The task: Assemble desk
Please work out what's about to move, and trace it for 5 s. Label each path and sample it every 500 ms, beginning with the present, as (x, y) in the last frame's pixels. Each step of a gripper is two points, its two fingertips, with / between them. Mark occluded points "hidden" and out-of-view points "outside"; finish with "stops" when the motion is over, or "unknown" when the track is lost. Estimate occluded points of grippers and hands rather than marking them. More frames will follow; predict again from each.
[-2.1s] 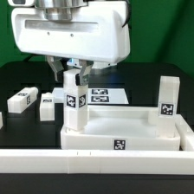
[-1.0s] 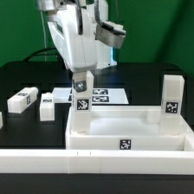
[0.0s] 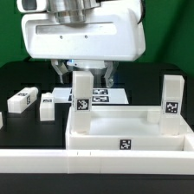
gripper: (69, 84)/(103, 86) (65, 86)/(104, 84) (66, 87)/(95, 86) (70, 87)/(87, 86) (67, 86)/(83, 87) (70, 85)/(78, 89) (73, 85)/(75, 89) (70, 84)/(83, 92) (65, 86)/(96, 89) (64, 88)/(102, 88) (61, 90)/(99, 87)

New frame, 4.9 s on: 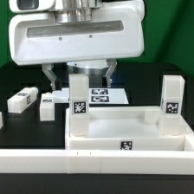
gripper: (61, 89)/(101, 87) (68, 89)/(87, 88) (68, 89)/(85, 88) (67, 88)/(82, 90) (72, 88)/(81, 91) (76, 88)/(79, 92) (74, 86)/(85, 94) (68, 88)/(95, 93) (63, 89)/(99, 91) (60, 93)/(100, 90) (70, 93)/(89, 91)

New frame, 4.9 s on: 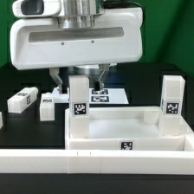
white desk leg: (172, 105) (172, 105) (175, 109) stops
gripper: (65, 93)/(95, 91) (69, 92)/(87, 91) (70, 92)/(85, 93) (74, 91)/(83, 95) (75, 91)/(83, 95) (65, 91)/(92, 96) (59, 94)/(96, 95) (58, 95)/(97, 93) (64, 95)/(88, 93) (67, 95)/(85, 94) (70, 94)/(86, 95)

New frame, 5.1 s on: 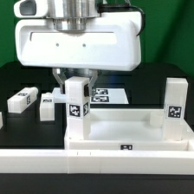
white desk leg: (78, 109) (78, 109) (79, 109) (79, 109) (79, 109) (79, 109) (79, 109) (79, 109) (79, 109) (74, 109) (71, 109)
white desk leg: (175, 109) (175, 110) (176, 110) (176, 110) (176, 110) (176, 110) (176, 110) (175, 110) (175, 110) (171, 113) (169, 114)
white desk top: (125, 132) (126, 132) (126, 133) (126, 133) (126, 133) (126, 133) (126, 133) (125, 133) (125, 133) (122, 133) (119, 134)
gripper: (70, 94)/(85, 95) (72, 93)/(84, 96) (72, 93)/(85, 97) (63, 93)/(96, 98) (60, 96)/(99, 97) (59, 97)/(99, 95) (58, 99)/(95, 94) (69, 97)/(85, 95) (69, 97)/(87, 96) (64, 95)/(81, 97) (63, 95)/(79, 97)

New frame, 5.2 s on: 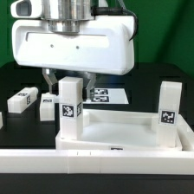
white desk leg: (71, 109) (71, 109) (71, 109) (71, 109) (71, 109) (71, 109) (71, 109) (71, 109) (72, 110) (72, 111) (73, 112)
gripper: (60, 95)/(82, 98) (74, 76)/(105, 79) (82, 77)/(113, 81) (90, 81)/(118, 85) (103, 86)/(118, 94) (113, 87)/(118, 96) (116, 94)/(115, 105) (112, 110)/(111, 124) (112, 114)/(112, 124) (112, 118)/(113, 120) (111, 118)/(112, 119)

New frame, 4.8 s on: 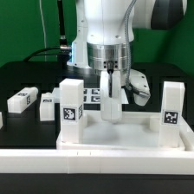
white desk leg: (72, 111) (76, 112) (82, 113) (102, 112) (123, 109) (143, 105) (159, 100) (160, 96) (156, 92) (148, 89) (145, 88)
white desk leg: (171, 115) (169, 109) (166, 102) (158, 94) (153, 89) (145, 85) (137, 81) hidden hidden hidden (73, 84)
white desk top: (120, 135) (118, 132) (115, 128) (110, 124) (113, 122) (119, 121) (124, 119) (119, 118) (110, 118) (105, 118) (108, 119)
white desk leg: (47, 107) (47, 107) (47, 107) (47, 107) (47, 107) (47, 107) (47, 107) (47, 107) (46, 107) (43, 107) (43, 106)
gripper: (112, 118)/(112, 120) (107, 114)/(107, 116) (95, 115)/(96, 116) (82, 115)/(84, 116) (81, 115)/(83, 116) (87, 119)/(90, 119) (87, 120)/(90, 120) (88, 123)/(91, 123) (89, 127)/(91, 127) (91, 128)/(93, 127) (112, 135)/(112, 133)

